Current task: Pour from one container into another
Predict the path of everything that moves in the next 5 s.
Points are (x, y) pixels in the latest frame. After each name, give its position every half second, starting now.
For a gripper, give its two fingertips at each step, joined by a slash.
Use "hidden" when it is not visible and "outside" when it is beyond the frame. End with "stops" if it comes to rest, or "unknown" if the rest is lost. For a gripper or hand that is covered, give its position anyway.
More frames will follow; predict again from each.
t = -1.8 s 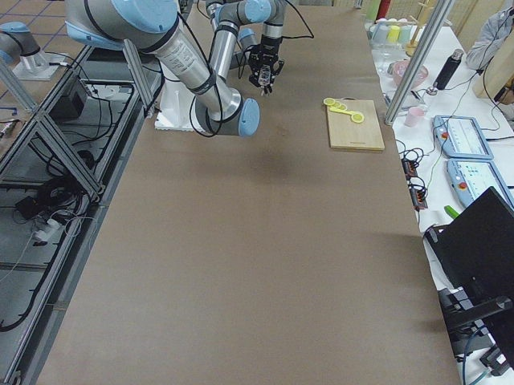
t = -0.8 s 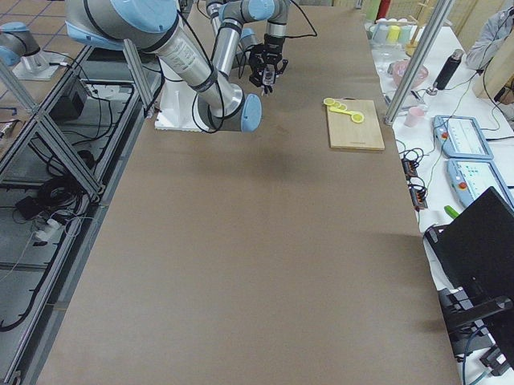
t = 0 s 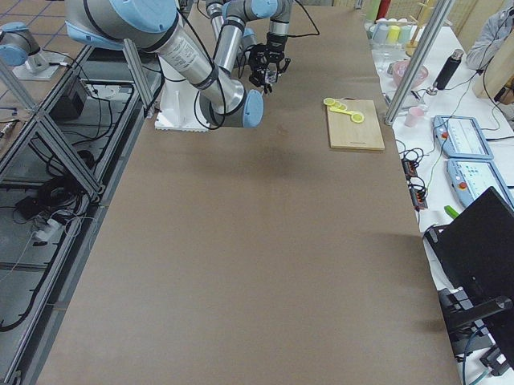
clear glass cup: (271, 75) (272, 73) (273, 71) (275, 69) (277, 68) (279, 72) (284, 84) (290, 98) (296, 123) hidden hidden
metal jigger: (265, 86) (265, 86) (265, 86) (265, 86) (266, 86) (267, 85) hidden hidden (296, 63) (300, 60) (303, 57)
robot's left gripper: (271, 93)/(267, 94) (271, 93)/(267, 94) (271, 93)/(267, 94) (271, 93)/(267, 94) (271, 93)/(268, 94) (273, 92)/(269, 93) (283, 87)/(279, 89) (293, 81)/(290, 82) (301, 74)/(298, 76) (307, 67)/(304, 70) (310, 64)/(308, 67)
robot's right gripper: (264, 82)/(275, 83) (265, 82)/(275, 83) (266, 80)/(276, 81) (267, 74)/(278, 76) (270, 74)/(281, 75) (274, 80)/(285, 81) (281, 86)/(292, 87) (284, 101)/(296, 101) (290, 124)/(302, 124) (295, 145)/(307, 146) (298, 161)/(310, 163)

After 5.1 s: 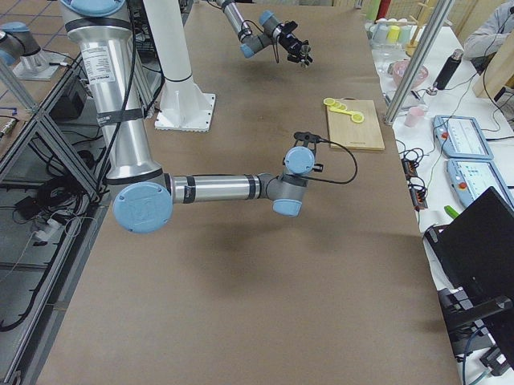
metal jigger: (304, 56) (307, 55) (309, 54) (309, 50) (308, 44) (302, 46) (296, 50) (290, 53) (285, 56) (282, 57) (281, 57)
robot's left gripper: (311, 63)/(309, 66) (314, 64)/(312, 66) (317, 60)/(315, 62) (315, 51)/(314, 54) (314, 45)/(314, 47) (304, 47)/(304, 49) (299, 52)/(299, 53) (295, 54)/(296, 56) (291, 57)/(291, 59) stops
robot's right gripper: (298, 165)/(310, 167) (301, 166)/(313, 169) (306, 162)/(317, 165) (296, 165)/(306, 168) (286, 176)/(296, 180) (286, 182)/(297, 185) (284, 183)/(294, 186) (283, 183)/(293, 187) (284, 183)/(295, 187) (280, 182)/(299, 188) (282, 179)/(302, 185)

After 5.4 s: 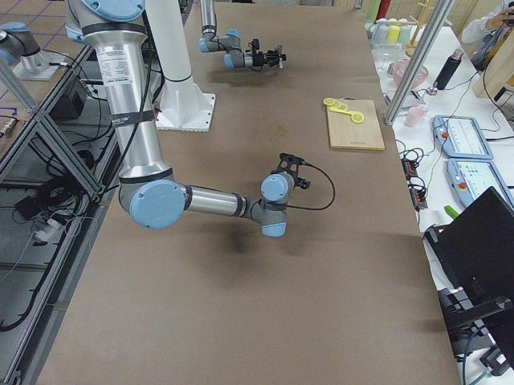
robot's left gripper: (286, 57)/(286, 59) (284, 59)/(285, 61) (282, 58)/(283, 63) (280, 57)/(281, 64) (275, 53)/(276, 61) (272, 52)/(272, 60) (269, 41)/(268, 50) (269, 31)/(268, 41) (271, 30)/(269, 42) (291, 35)/(288, 49) (317, 41)/(311, 56)
robot's right gripper: (284, 175)/(304, 181) (286, 170)/(306, 177) (297, 171)/(317, 178) (312, 177)/(331, 187) (327, 179)/(345, 192) (335, 191)/(349, 209) (333, 207)/(341, 229) (317, 222)/(319, 244) (293, 238)/(289, 264) (273, 242)/(268, 269) (260, 254)/(260, 283)

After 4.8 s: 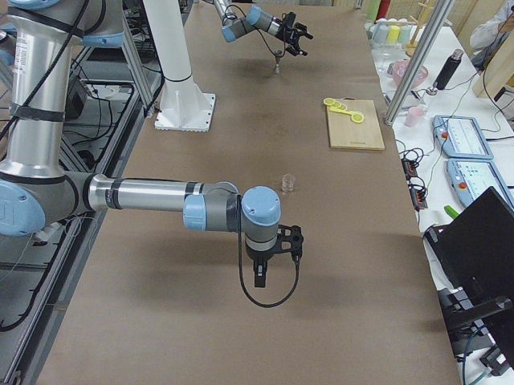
robot's left gripper: (311, 40)/(306, 55) (327, 41)/(319, 55) (339, 30)/(330, 41) (339, 11)/(330, 21) (318, 6)/(313, 14) (303, 6)/(301, 14) (295, 5)/(293, 12) (295, 4)/(293, 11) (295, 0)/(293, 7) outside/(284, 4) outside/(282, 1)

